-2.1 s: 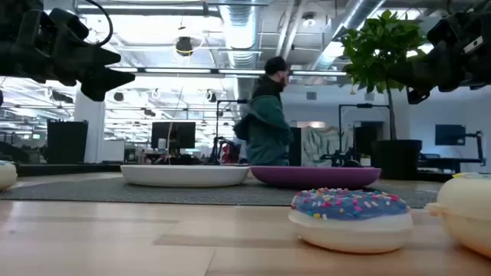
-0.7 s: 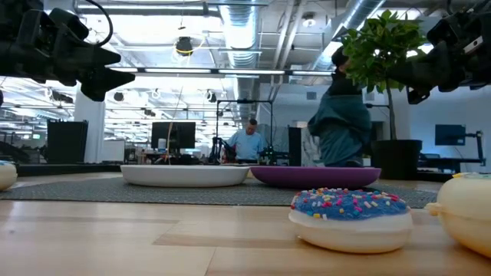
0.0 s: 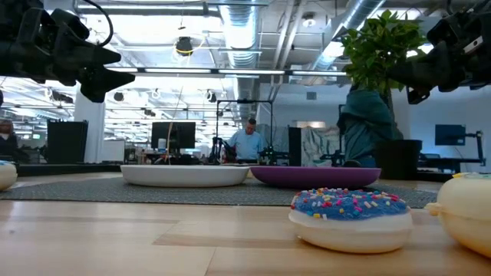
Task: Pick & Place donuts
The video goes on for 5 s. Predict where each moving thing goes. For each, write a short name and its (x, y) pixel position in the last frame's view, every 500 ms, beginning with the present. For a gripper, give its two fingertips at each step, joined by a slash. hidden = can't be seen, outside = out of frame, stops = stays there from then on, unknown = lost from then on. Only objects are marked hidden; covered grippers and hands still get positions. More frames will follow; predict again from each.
robot's left gripper: (133, 77)/(120, 59) (135, 77)/(126, 49) (145, 56)/(153, 40) (175, 56)/(191, 47) (190, 97)/(207, 92) (189, 132)/(208, 129) (168, 141)/(188, 139) (166, 157)/(185, 157) (168, 166)/(187, 167) (167, 176)/(186, 177) (169, 175)/(186, 176)

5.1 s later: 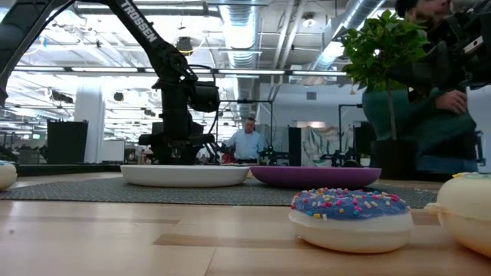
small white donut: hidden hidden (178, 157) (187, 136) (200, 123) (212, 121) hidden hidden hidden hidden hidden
robot's left gripper: (169, 175)/(186, 176) (169, 175)/(185, 176) (174, 163)/(189, 162) (189, 134)/(203, 129) (198, 129)/(212, 124) (214, 134)/(228, 127) (226, 174)/(240, 171) (232, 173)/(245, 172) (226, 170)/(243, 169) (218, 134)/(232, 131) (220, 100)/(232, 92)

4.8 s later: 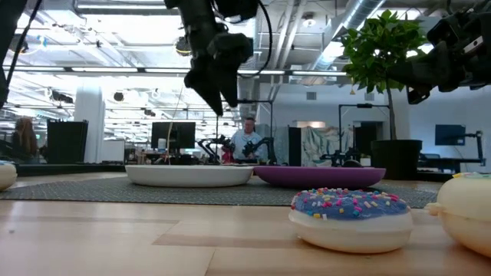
robot's left gripper: (221, 113)/(234, 106) (219, 78)/(231, 69) (227, 59)/(238, 44) (213, 62)/(223, 42) (166, 50)/(165, 21) (129, 53)/(120, 26) (127, 55)/(118, 31) (128, 55)/(120, 31) (128, 55)/(119, 31) (127, 56)/(118, 32) (126, 58)/(117, 34)
robot's right gripper: (386, 75)/(386, 75) (386, 75)/(386, 75) (386, 75)/(386, 75) (384, 62)/(384, 62) (360, 41)/(360, 41) (302, 28)/(302, 28) (303, 57)/(303, 57) (345, 67)/(345, 67) (441, 25)/(441, 25) outside outside

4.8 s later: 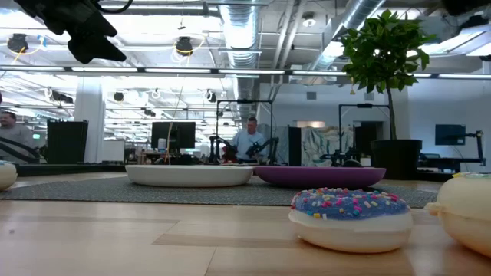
large donut with pale green icing: (488, 215) (488, 215) (488, 215) (488, 215) (488, 215) (488, 215) (488, 215) (487, 215) (483, 215) (470, 154) (367, 79)
robot's left gripper: (127, 57)/(118, 33) (124, 61)/(115, 39) stops
robot's right gripper: outside outside (440, 23)/(442, 26) (443, 16)/(445, 59) outside/(482, 111) outside/(478, 149) outside/(474, 187) outside outside outside (348, 68)/(353, 86)

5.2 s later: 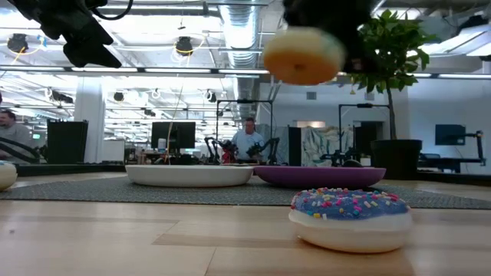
large donut with pale green icing: (304, 57) (307, 127) (316, 160) (315, 159) (322, 169) stops
robot's left gripper: (122, 64)/(114, 41) (123, 63)/(115, 41) (123, 63)/(117, 41) (124, 63)/(119, 42) (124, 64)/(119, 43) (124, 64)/(119, 43) (125, 63)/(118, 43) (131, 71)/(121, 57) (154, 39)/(144, 22) (111, 35)/outside outside
robot's right gripper: (300, 73)/(310, 85) (311, 135)/(320, 138) (318, 175)/(326, 177) (316, 160)/(325, 161) (322, 164)/(335, 164) (327, 161)/(340, 160) (314, 95)/(321, 101) (356, 92)/(355, 93) (397, 114)/(397, 114) (411, 97)/(411, 97) (407, 90)/(407, 90)

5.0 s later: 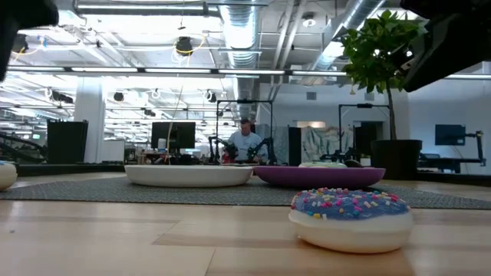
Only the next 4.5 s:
small cream donut: hidden hidden hidden hidden hidden hidden hidden (112, 116) (202, 120) hidden
robot's left gripper: outside outside outside outside outside outside outside (132, 130)/(113, 128) (204, 128)/(200, 126) (210, 152)/(209, 151)
robot's right gripper: (407, 90)/(407, 90) (407, 89)/(407, 89) (406, 88)/(406, 88) (406, 88)/(406, 88) (406, 89)/(406, 89) (406, 89)/(406, 89) (406, 89)/(406, 89) (407, 89)/(407, 89) (405, 89)/(405, 89) (384, 95)/(384, 95)

